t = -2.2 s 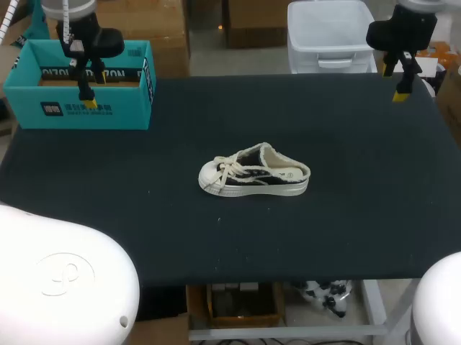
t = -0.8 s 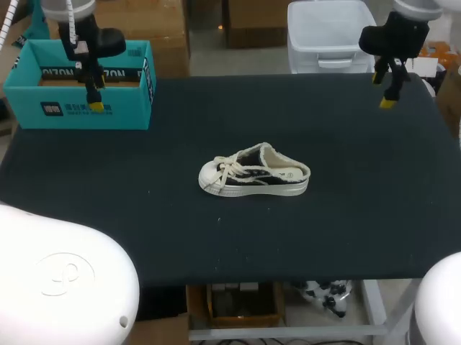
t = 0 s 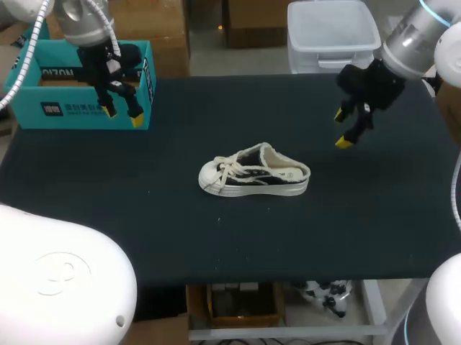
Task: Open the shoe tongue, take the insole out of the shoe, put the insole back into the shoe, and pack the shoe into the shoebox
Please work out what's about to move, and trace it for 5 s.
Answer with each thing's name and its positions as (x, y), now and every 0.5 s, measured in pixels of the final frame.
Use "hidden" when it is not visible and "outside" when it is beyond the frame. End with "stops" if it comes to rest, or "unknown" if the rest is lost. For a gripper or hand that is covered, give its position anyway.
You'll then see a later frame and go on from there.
robot's left gripper: (125, 115) (128, 118) (155, 134) (167, 141) (172, 142) (177, 144) (182, 145) (186, 146) (188, 147) (191, 147) (216, 143)
robot's right gripper: (341, 129) (339, 134) (316, 149) (319, 164) (313, 170) (306, 173) (301, 176) (298, 179) (295, 181) stops

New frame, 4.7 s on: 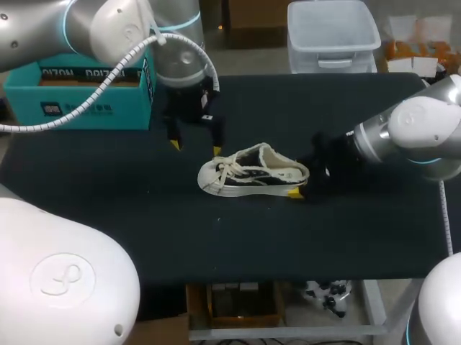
robot's left gripper: (198, 145) (230, 147) (254, 153) (259, 150) (257, 152) (236, 146) (219, 140) (220, 145) (229, 134) (242, 127) (248, 130)

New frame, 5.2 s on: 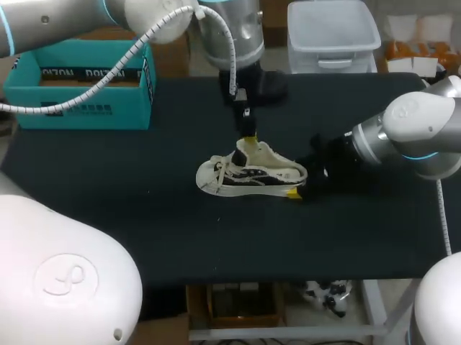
robot's left gripper: (252, 136) (260, 148) (262, 158) (257, 170) (258, 180) (260, 183) (258, 185) (257, 184) (258, 182) (260, 177) (261, 173)

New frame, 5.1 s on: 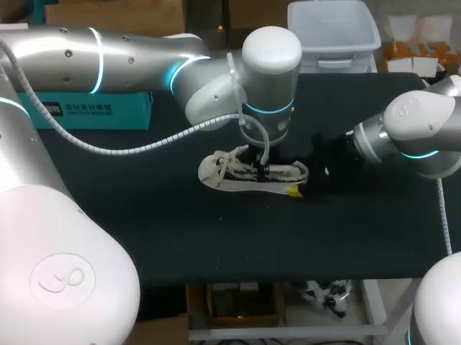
blue and white insole: (256, 174) (256, 173) (256, 172) (265, 167) (274, 160) (281, 146) (279, 127) (255, 114) (207, 117) (186, 128) (179, 134)
robot's left gripper: (261, 172) (263, 172) (267, 162) (268, 161) (273, 149) (273, 136) (266, 119) (239, 107) (188, 111) (166, 124) (162, 130)
robot's right gripper: (293, 180) (293, 180) (293, 180) (293, 181) (293, 181) (295, 180) (311, 173) (313, 147) (290, 137) (273, 144) (267, 150)

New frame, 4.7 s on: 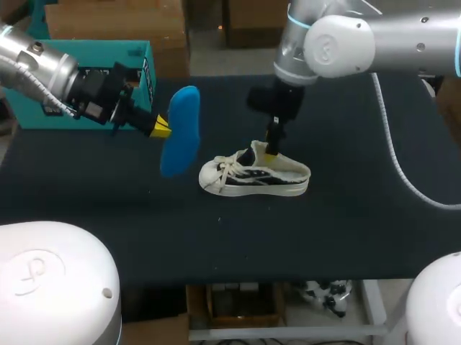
black and white canvas shoe: (254, 172) (254, 172) (254, 171) (261, 170) (264, 172) (266, 174) stops
blue and white insole: (181, 132) (177, 135) (181, 135) (192, 126) (200, 124) (208, 122) (215, 120) (227, 123) (240, 125) (254, 127) (260, 129)
robot's left gripper: (165, 127) (162, 130) (166, 130) (176, 120) (191, 112) (195, 110) (200, 114) (204, 118) (215, 120) (235, 118) (244, 120)
robot's right gripper: (270, 147) (267, 151) (264, 152) (274, 152) (277, 162) (279, 161) (284, 162) (298, 164) (309, 159) (318, 162) (322, 156)

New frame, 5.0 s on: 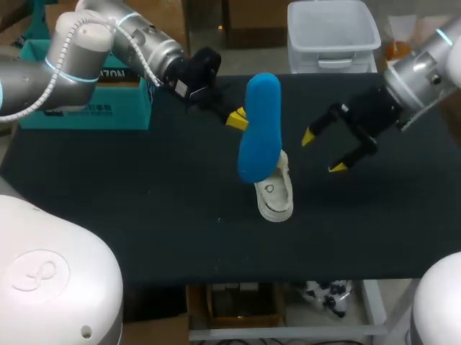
blue and white insole: (260, 129) (261, 131) (265, 132) (266, 142) (272, 154) (282, 157) (290, 161) (291, 162) (295, 164) (299, 167) (305, 173)
robot's left gripper: (244, 120) (244, 122) (248, 122) (248, 136) (255, 150) (269, 154) (274, 159) (274, 160) (278, 162) (277, 161) (254, 148)
robot's right gripper: (322, 156) (321, 160) (315, 153) (312, 162) (303, 164) (301, 172) (303, 175) (300, 175) (299, 176) (302, 176) (307, 175)

